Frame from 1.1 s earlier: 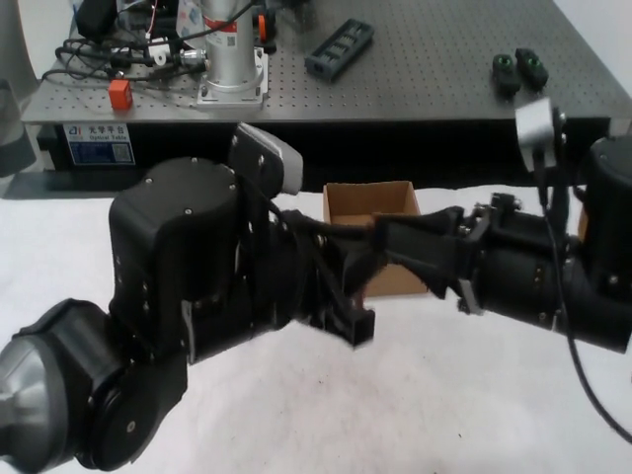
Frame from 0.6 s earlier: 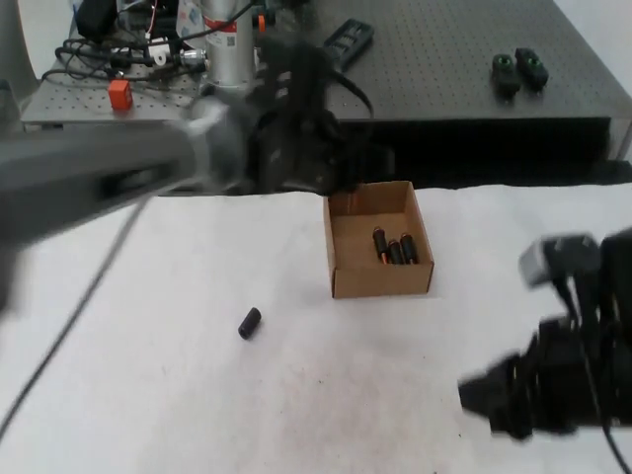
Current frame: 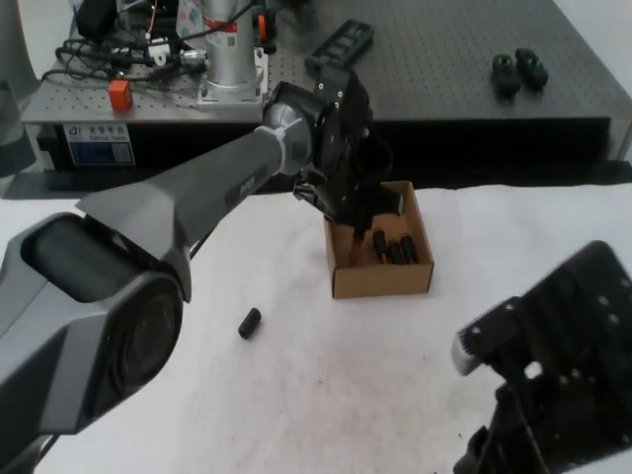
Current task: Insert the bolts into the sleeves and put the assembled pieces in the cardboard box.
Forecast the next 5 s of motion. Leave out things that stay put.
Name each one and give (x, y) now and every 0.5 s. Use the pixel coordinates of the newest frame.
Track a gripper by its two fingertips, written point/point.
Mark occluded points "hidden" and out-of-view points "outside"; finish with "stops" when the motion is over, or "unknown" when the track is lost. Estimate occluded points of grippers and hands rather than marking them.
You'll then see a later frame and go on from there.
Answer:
black sleeve: (360, 221) (366, 243) (366, 243) (366, 243) (366, 243) (366, 243) (366, 243) (366, 243) (366, 243) hidden hidden
copper-coloured bolt: (358, 232) (365, 247) (365, 247) (365, 247) (365, 247) (365, 247) (365, 247) (365, 247) (365, 247) hidden hidden
black sleeve: (250, 323) (250, 323) (248, 322) (247, 321) (270, 310) (293, 298) (320, 289) (359, 289) (358, 292) (354, 287) (350, 278)
copper-coloured bolt: hidden hidden hidden (430, 467) (416, 398) (402, 330) (389, 264) (377, 210) (376, 221) (361, 259) (349, 284)
left gripper: (367, 221)/(353, 219) (348, 196)/(330, 195) (310, 263)/(286, 253) (272, 330)/(243, 312) (288, 314)/(269, 308) (305, 299)/(294, 304) (326, 286)/(323, 302) (368, 284)/(362, 304) (367, 287)/(361, 307) (363, 281)/(358, 300) (360, 272)/(354, 288)
right gripper: outside outside outside (436, 472)/(427, 472) (416, 397)/(411, 402) (396, 320)/(395, 330) (378, 247)/(380, 261) (371, 186)/(371, 201) (371, 195)/(371, 209) (364, 221)/(364, 237) (369, 242)/(370, 259)

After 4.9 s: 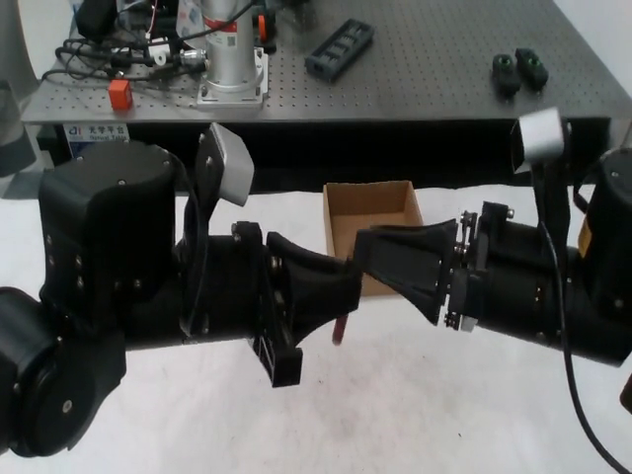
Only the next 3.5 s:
black sleeve: (350, 283) (352, 256) (355, 229) (349, 232) (340, 250) (345, 250) (349, 250) (354, 251)
copper-coloured bolt: (349, 289) (351, 264) (354, 238) (348, 238) (341, 252) (345, 251) (349, 251) (354, 252)
left gripper: (359, 276)/(354, 294) (361, 253)/(352, 263) (364, 230)/(350, 231) (358, 213)/(342, 211) (331, 214)/(313, 213) (235, 270)/(216, 274) (188, 345)/(173, 350) (140, 421)/(131, 426)
right gripper: (357, 243)/(358, 260) (418, 240)/(418, 255) (478, 236)/(478, 251) (501, 235)/(501, 249) (506, 248)/(506, 262) (536, 308)/(537, 324) (543, 360)/(544, 375) (550, 413)/(550, 427)

